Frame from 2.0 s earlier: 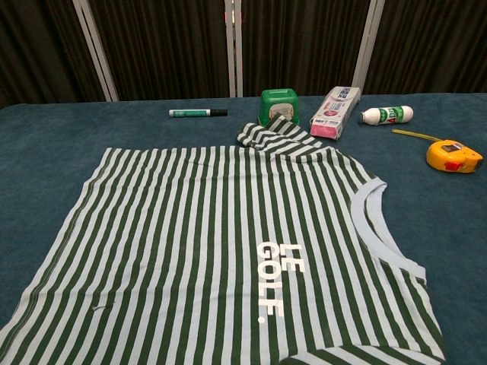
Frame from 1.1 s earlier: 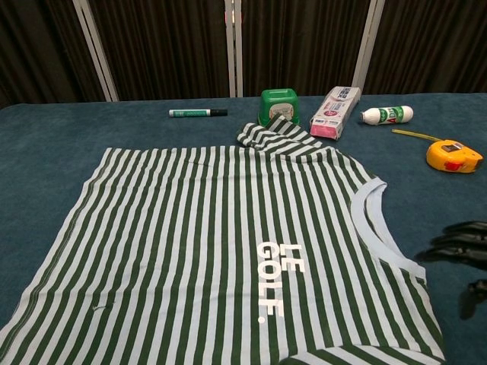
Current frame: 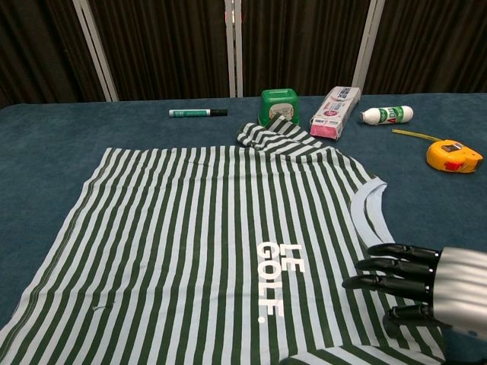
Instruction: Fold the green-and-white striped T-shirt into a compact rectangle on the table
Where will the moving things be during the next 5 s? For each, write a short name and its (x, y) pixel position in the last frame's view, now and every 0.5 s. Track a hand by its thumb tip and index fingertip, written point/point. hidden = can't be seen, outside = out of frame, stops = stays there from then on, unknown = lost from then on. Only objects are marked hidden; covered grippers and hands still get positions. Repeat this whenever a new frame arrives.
left robot hand: outside outside outside (0, 350)/(13, 327) (0, 362)/(3, 357) (0, 363)/(3, 363) (0, 363)/(12, 363) (0, 363)/(11, 363) (0, 363)/(11, 363) (0, 363)/(8, 363) (0, 363)/(1, 363)
right robot hand: (441, 363)/(393, 336) (412, 340)/(370, 321) (406, 338)/(387, 332) (396, 328)/(381, 322) (395, 324)/(381, 319) (398, 326)/(385, 320) (400, 327)/(386, 321) (398, 327)/(385, 321) (397, 324)/(383, 319) (396, 324)/(382, 319) (403, 335)/(389, 330)

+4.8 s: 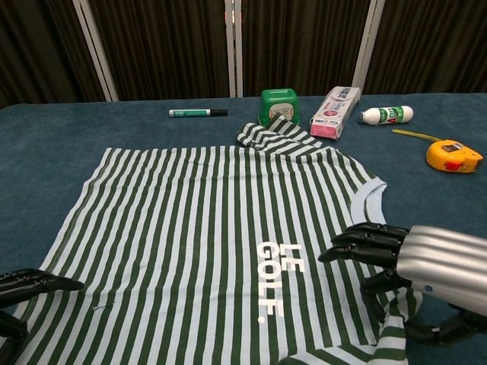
green-and-white striped T-shirt: (218, 262) (218, 264) (221, 274) (224, 284) (227, 291) (228, 293) (233, 286) (238, 270) (236, 248) (235, 240) (234, 235)
left robot hand: (0, 363)/(2, 363) (0, 363)/(0, 363) (0, 363)/(0, 363) (0, 363)/(0, 363) outside outside outside (9, 260)/(10, 249) (47, 226)/(49, 216) (67, 207)/(68, 198) (76, 195)/(77, 187)
right robot hand: (397, 327)/(384, 322) (412, 347)/(397, 342) (433, 361)/(417, 359) (453, 363)/(438, 363) (467, 363)/(452, 363) (472, 363)/(457, 363) (453, 320)/(439, 319) (422, 247)/(408, 243) (395, 210)/(382, 204) (382, 194)/(371, 188) (374, 186)/(364, 180)

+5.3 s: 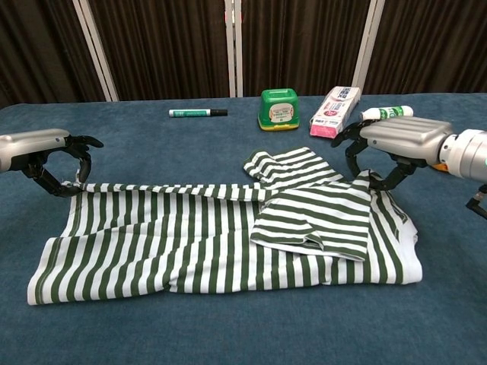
left robot hand: (81, 190)/(81, 182) (83, 193)/(84, 186) (86, 193)/(87, 186) (88, 192)/(89, 185) (87, 194)/(88, 186) (82, 187)/(82, 161) (73, 184)/(74, 138) (58, 185)/(60, 128) (33, 176)/(34, 113) outside outside
right robot hand: (369, 183)/(358, 177) (365, 180)/(355, 175) (362, 179)/(353, 174) (360, 178)/(351, 172) (360, 176)/(350, 170) (359, 178)/(350, 171) (359, 180)/(344, 171) (364, 183)/(337, 161) (386, 184)/(343, 120) (403, 155)/(354, 89) (347, 144)/(313, 102)

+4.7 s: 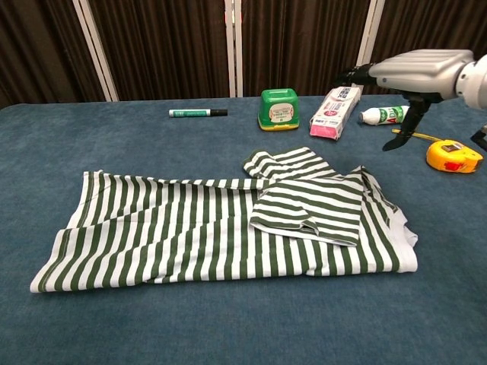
right robot hand: (383, 149)/(336, 84) (323, 140)/(298, 114) (294, 151)/(278, 137) (295, 159)/(281, 149) (301, 157)/(290, 149) (308, 160)/(304, 152) (304, 162)/(300, 155) (309, 155)/(301, 147) (319, 157)/(309, 149) (328, 168)/(319, 160) (335, 186)/(326, 179)

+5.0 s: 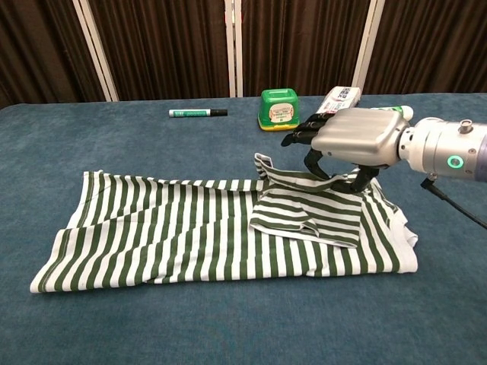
left robot hand: outside outside outside outside outside outside (50, 229)/(97, 174) (60, 235)/(102, 198) (54, 243)/(97, 208) (57, 245)/(103, 213) (68, 239)/(112, 211)
right robot hand: (335, 186)/(326, 179) (327, 208)/(317, 201) (326, 228)/(300, 203) (330, 239)/(286, 208) (383, 204)/(325, 172) outside outside outside outside outside outside

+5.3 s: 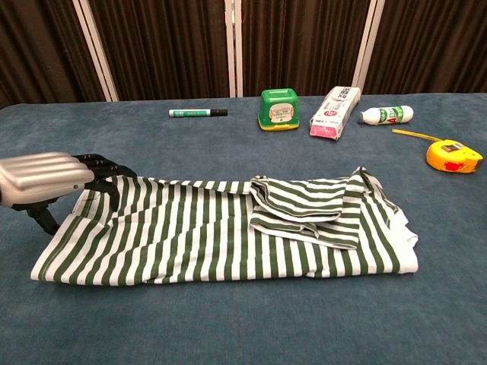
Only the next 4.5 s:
green-and-white striped T-shirt: (226, 228) (226, 229) (227, 229) (202, 229) (132, 229) (88, 224) (110, 218) (143, 223) (148, 224) (148, 224)
left robot hand: (76, 234)/(114, 211) (78, 236)/(107, 221) (84, 232)/(103, 224) (53, 224)/(72, 215) (19, 215)/(37, 208) outside (49, 163)/(73, 154) (145, 205)/(168, 182) (175, 215)/(199, 189) (190, 167)/(213, 70)

